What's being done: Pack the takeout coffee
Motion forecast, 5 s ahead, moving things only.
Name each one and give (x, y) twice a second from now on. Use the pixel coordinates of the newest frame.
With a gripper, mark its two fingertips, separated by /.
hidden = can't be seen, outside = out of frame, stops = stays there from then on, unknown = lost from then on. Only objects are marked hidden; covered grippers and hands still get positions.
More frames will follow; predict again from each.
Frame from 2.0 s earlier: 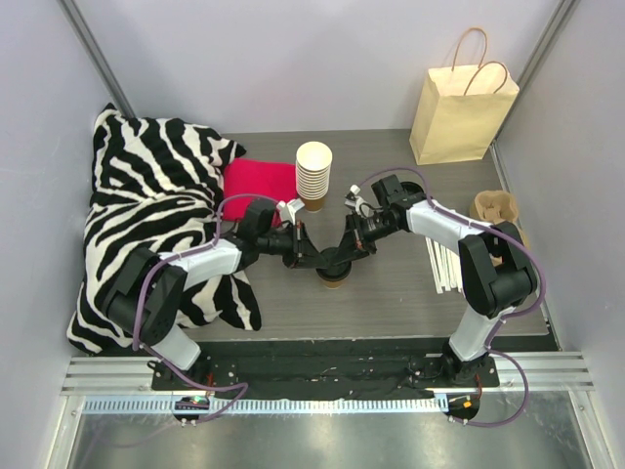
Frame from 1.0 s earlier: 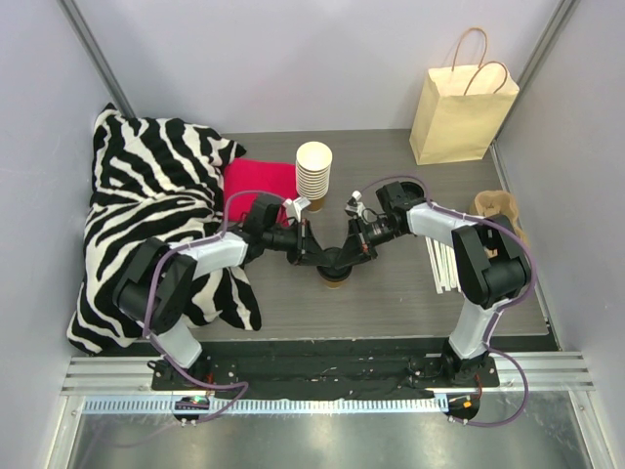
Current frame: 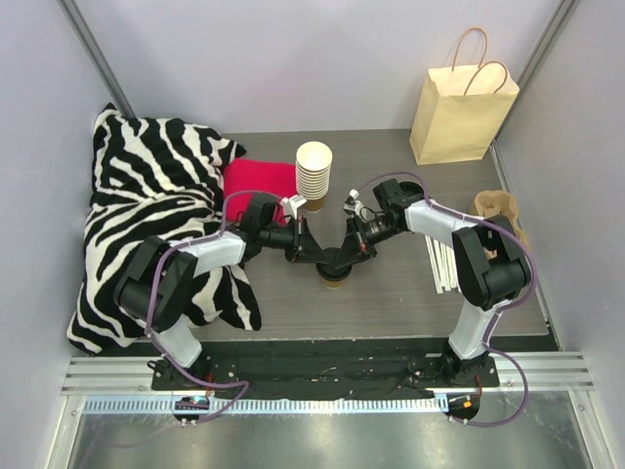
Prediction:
robot's left gripper: (328, 260)/(328, 260) (335, 268)/(335, 268) (335, 269)/(335, 269) (334, 269)/(334, 269) (333, 265)/(333, 265) (331, 255)/(334, 252) (338, 248)/(338, 248) (335, 248)/(335, 247) (315, 242)/(320, 237) (302, 249)/(310, 242) (295, 246)/(302, 239)
robot's right gripper: (336, 267)/(336, 267) (338, 270)/(338, 270) (339, 276)/(339, 276) (339, 276)/(339, 276) (340, 265)/(340, 265) (345, 260)/(346, 260) (342, 255)/(342, 256) (340, 253)/(340, 253) (347, 258)/(359, 259) (343, 261)/(361, 265) (328, 242)/(344, 246)

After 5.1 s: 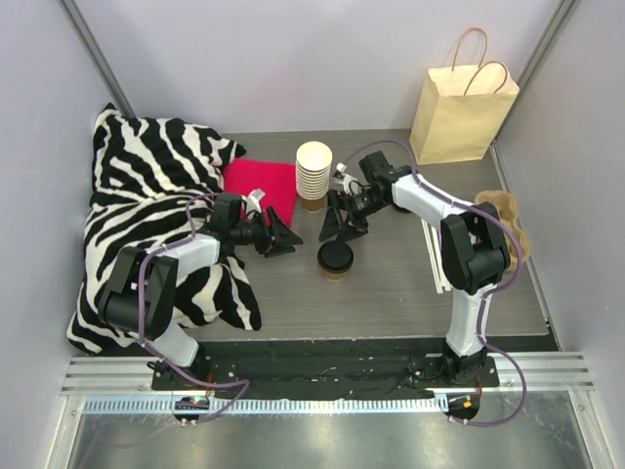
brown paper coffee cup: (335, 263) (334, 264) (334, 264) (324, 259) (319, 257) (321, 257) (321, 258) (323, 257) (325, 255) stops
black plastic lid: (335, 256) (334, 257) (334, 257) (324, 255) (319, 253) (321, 251) (321, 251) (323, 250) (325, 248) stops
robot's left gripper: (295, 249)/(302, 241) (295, 249)/(302, 242) (295, 250)/(302, 242) (293, 254)/(297, 249) (295, 255)/(297, 252) (296, 241)/(298, 242) (307, 258)/(309, 258) (308, 257)/(310, 257) (309, 255)/(310, 255) (303, 264)/(304, 264) (309, 259)/(312, 260)
robot's right gripper: (321, 240)/(336, 244) (338, 232)/(356, 236) (338, 251)/(357, 260) (314, 232)/(331, 241) (321, 223)/(338, 232) (330, 225)/(332, 225) (324, 248)/(324, 248) stops

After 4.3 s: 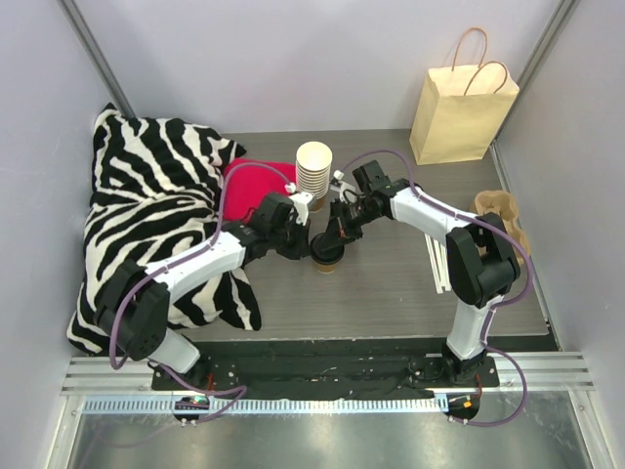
robot's left gripper: (309, 253)/(310, 253) (306, 257)/(309, 259) (313, 259)/(317, 261) (310, 262)/(321, 267) (320, 242)/(334, 245) (328, 246)/(339, 246) (329, 250)/(336, 249) (330, 249)/(337, 248) (330, 249)/(337, 248) (316, 239)/(325, 237) (302, 244)/(309, 242)
robot's right gripper: (322, 250)/(323, 250) (322, 251)/(322, 251) (323, 250)/(323, 250) (321, 248)/(322, 249) (344, 226)/(354, 233) (343, 239)/(350, 254) (345, 237)/(348, 241) (346, 251)/(351, 255) (344, 246)/(345, 247) (345, 248)/(345, 248) (342, 242)/(342, 242)

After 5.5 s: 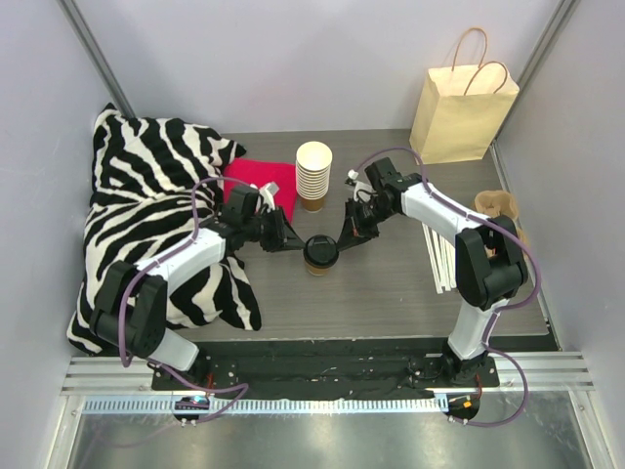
brown paper coffee cup: (320, 257) (324, 259) (324, 259) (324, 260) (324, 261) (321, 257) (316, 242) (312, 227) (311, 221) stops
black plastic lid: (321, 250) (325, 253) (324, 254) (324, 255) (325, 254) (321, 250) (316, 235) (311, 220) (310, 213) stops
robot's left gripper: (301, 246)/(304, 245) (303, 250)/(305, 250) (305, 251)/(308, 250) (307, 253)/(309, 253) (309, 252)/(309, 252) (307, 248)/(307, 248) (302, 233)/(302, 233) (297, 212)/(298, 212) (295, 209)/(297, 208) (290, 211)/(298, 207) (267, 199)/(280, 192)
robot's right gripper: (340, 249)/(340, 249) (343, 252)/(343, 252) (342, 252)/(342, 252) (342, 253)/(342, 253) (342, 253)/(342, 253) (339, 252)/(339, 252) (334, 237)/(334, 237) (328, 217)/(328, 217) (326, 214)/(328, 215) (328, 209)/(335, 214) (352, 175)/(365, 182)

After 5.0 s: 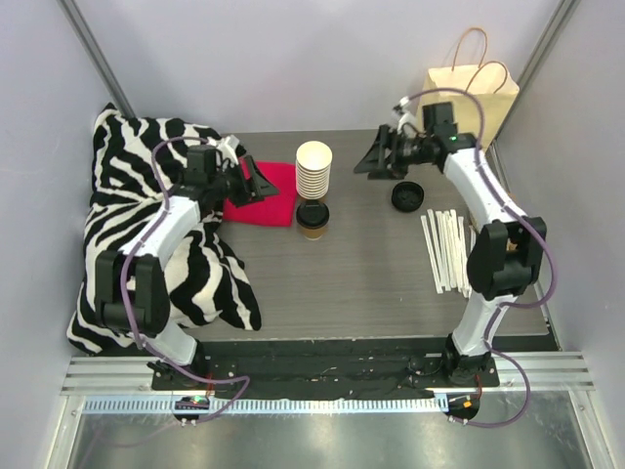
tan paper bag with handles: (461, 111) (461, 111) (461, 111) (461, 111) (461, 111) (461, 111) (462, 111) (450, 77) (397, 115) (387, 221) (388, 250)
robot's left gripper: (265, 198)/(278, 191) (258, 204)/(272, 203) (263, 211)/(276, 208) (265, 212)/(277, 208) (265, 211)/(277, 207) (264, 213)/(276, 208) (263, 215)/(275, 210) (257, 214)/(271, 207) (247, 204)/(265, 199) (240, 209)/(261, 205) (240, 214)/(261, 210)
robot's right gripper: (357, 170)/(370, 177) (451, 112)/(486, 111) (444, 86)/(479, 80) (420, 88)/(452, 83) (429, 88)/(457, 83) (432, 94)/(449, 91) (448, 88)/(448, 88) (457, 52)/(457, 52) (409, 81)/(409, 81) (400, 185)/(400, 185) (385, 217)/(385, 217)

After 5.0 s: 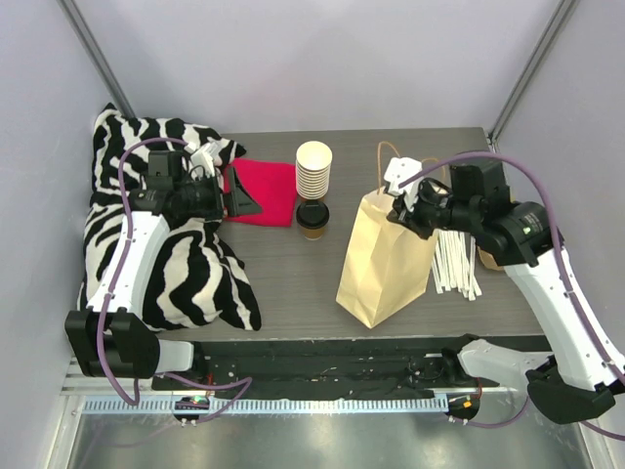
tan paper bag with handles: (390, 251) (377, 236) (377, 230) (381, 230) stops
robot's left gripper: (240, 213)/(261, 209) (239, 213)/(260, 209) (238, 216)/(260, 212) (239, 215)/(261, 212) (240, 211)/(261, 209) (245, 219)/(264, 213) stops
robot's right gripper: (387, 216)/(387, 216) (358, 216)/(358, 216) (350, 240)/(357, 221) (353, 202)/(378, 166) (486, 167)/(516, 165) (494, 228)/(511, 232) (490, 233)/(505, 236) (478, 232)/(493, 233) (484, 235)/(490, 236) stops

